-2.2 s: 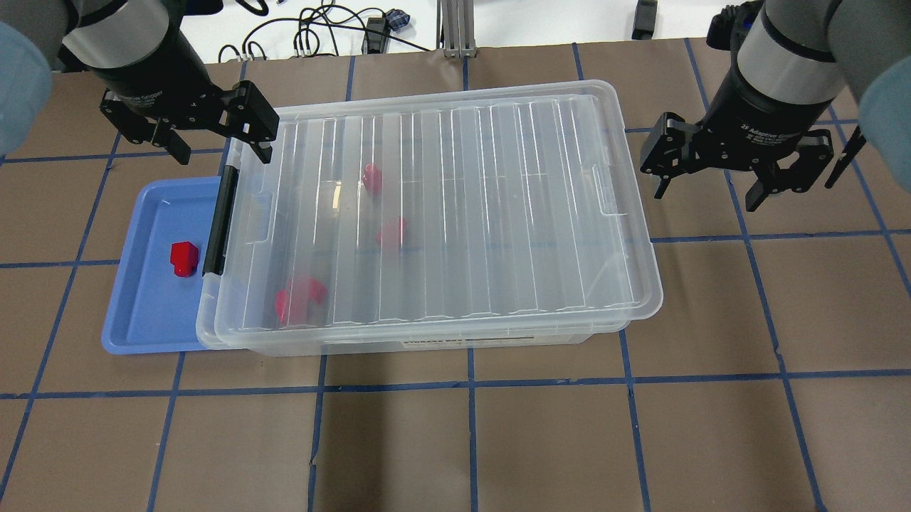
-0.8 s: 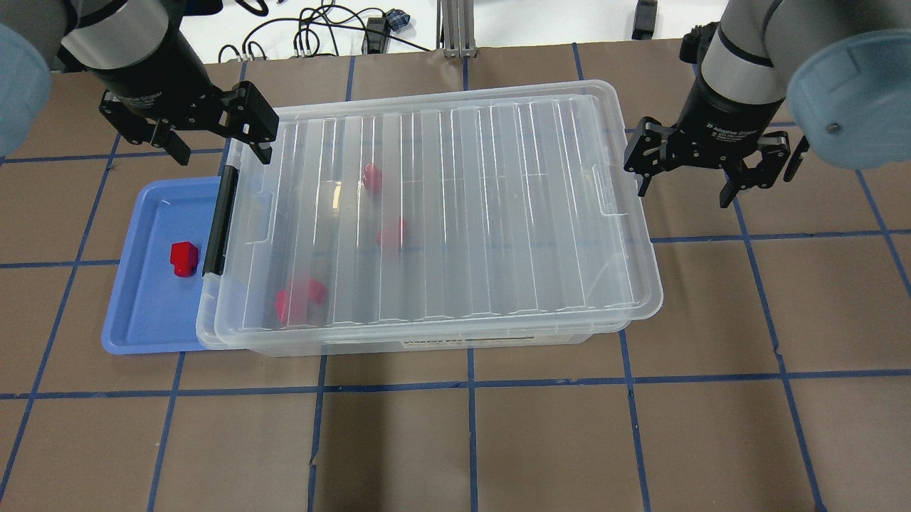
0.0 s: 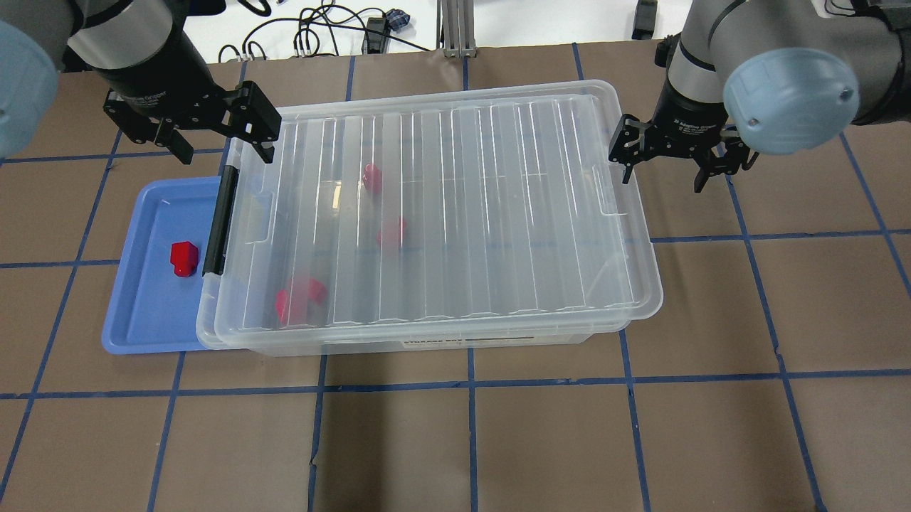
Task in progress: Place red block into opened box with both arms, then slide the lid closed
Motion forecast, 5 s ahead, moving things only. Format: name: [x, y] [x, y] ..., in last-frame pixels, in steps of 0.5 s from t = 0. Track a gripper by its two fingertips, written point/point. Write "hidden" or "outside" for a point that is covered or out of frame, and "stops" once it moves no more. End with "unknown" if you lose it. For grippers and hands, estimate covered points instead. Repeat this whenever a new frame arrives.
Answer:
clear plastic lid: [433, 213] [433, 213] [439, 213] [466, 212] [503, 210] [538, 209] [564, 209] [583, 209] stops
robot's left gripper: [193, 158]/[268, 156] [194, 157]/[268, 156] [196, 159]/[270, 157] [198, 156]/[271, 155] [200, 159]/[270, 158] [150, 170]/[218, 159] [101, 183]/[163, 173] [87, 195]/[143, 190] [112, 226]/[163, 223] [151, 247]/[197, 243] [165, 265]/[203, 261]
robot's right gripper: [626, 181]/[690, 188] [622, 180]/[684, 188] [626, 182]/[688, 190] [649, 182]/[712, 186] [689, 181]/[753, 181] [728, 181]/[793, 177] [752, 182]/[818, 176] [772, 184]/[838, 177] [776, 179]/[844, 172] [774, 160]/[846, 154] [764, 159]/[834, 157]

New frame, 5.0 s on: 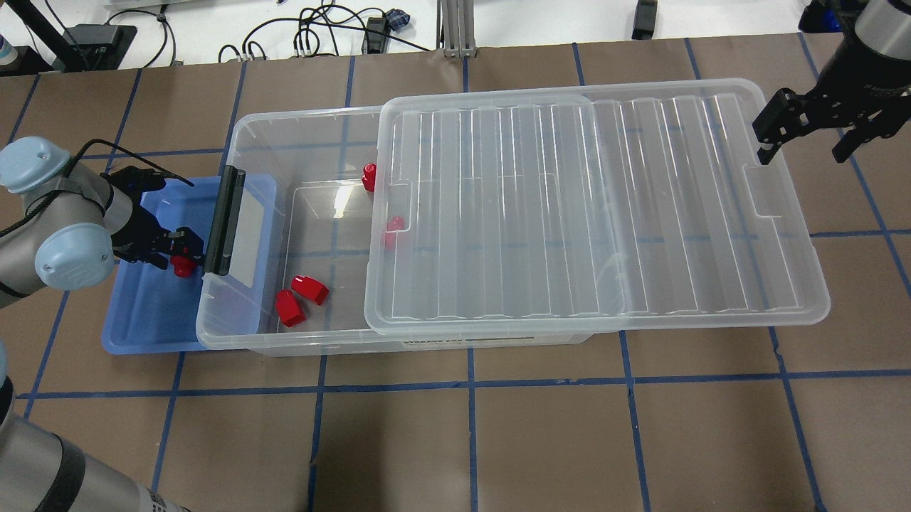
red block: [182, 260] [162, 255] [152, 240] [205, 228] [258, 216] [298, 216] [309, 239] [317, 247] [325, 246] stops
robot's left gripper: [164, 264]/[203, 259] [163, 260]/[180, 258] [144, 227]/[163, 225] [191, 163]/[213, 161] [274, 192]/[296, 189] [296, 222]/[316, 219] [307, 241]/[325, 238] [309, 246]/[328, 244] [281, 214]/[333, 207] [245, 182]/[306, 173] [212, 164]/[284, 156]
robot's right gripper: [764, 158]/[834, 156] [772, 157]/[843, 155] [792, 153]/[868, 148] [797, 148]/[875, 143] [796, 149]/[874, 144] [796, 145]/[873, 141] [797, 147]/[874, 142] [797, 146]/[874, 141] [796, 145]/[874, 140] [795, 148]/[872, 143] [819, 157]/[896, 151]

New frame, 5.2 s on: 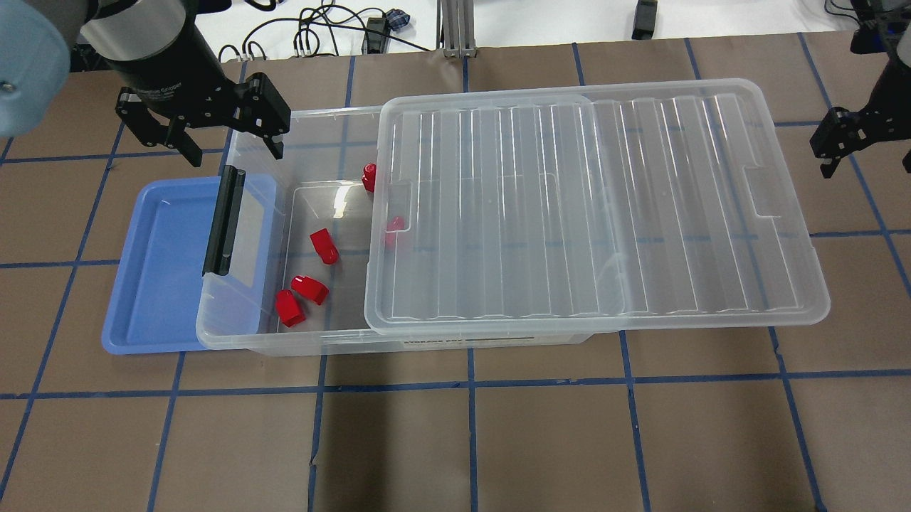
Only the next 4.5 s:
clear plastic lid: [587, 209] [586, 209] [584, 209] [552, 209] [490, 210] [455, 212] [435, 213] stops
robot's right gripper: [828, 171]/[904, 166] [813, 193]/[886, 190] [804, 199]/[875, 197] [768, 195]/[837, 191] [706, 192]/[774, 191] [666, 191]/[732, 194] [646, 193]/[711, 196] [651, 180]/[717, 183] [668, 136]/[743, 141] [652, 157]/[731, 165]

